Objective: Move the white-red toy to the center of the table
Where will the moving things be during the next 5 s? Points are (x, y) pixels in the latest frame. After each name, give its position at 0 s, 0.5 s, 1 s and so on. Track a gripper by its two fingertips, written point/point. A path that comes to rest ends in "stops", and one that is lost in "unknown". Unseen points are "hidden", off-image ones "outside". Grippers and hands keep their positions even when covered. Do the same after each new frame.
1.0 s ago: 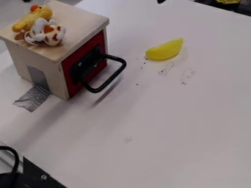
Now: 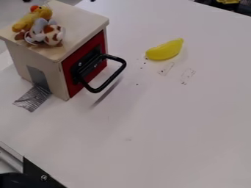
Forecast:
white and brown spotted plush toy: (44, 33) (44, 33) (44, 33) (53, 28) (60, 26) (63, 26) (63, 26) (63, 26) (63, 26) (65, 28) (91, 19)
yellow plush duck: (33, 18) (33, 18) (33, 18) (38, 18) (40, 17) (40, 17) (40, 17) (40, 17) (40, 16) (38, 14) (38, 13)
black robot gripper: outside (38, 31)/(20, 18) (33, 53)/(17, 37) (41, 50)/(29, 39) (45, 45)/(37, 38) (45, 40)/(37, 34) outside (72, 11)/(52, 1) (67, 24)/(49, 9) (69, 33)/(54, 19) (96, 29)/(82, 16)

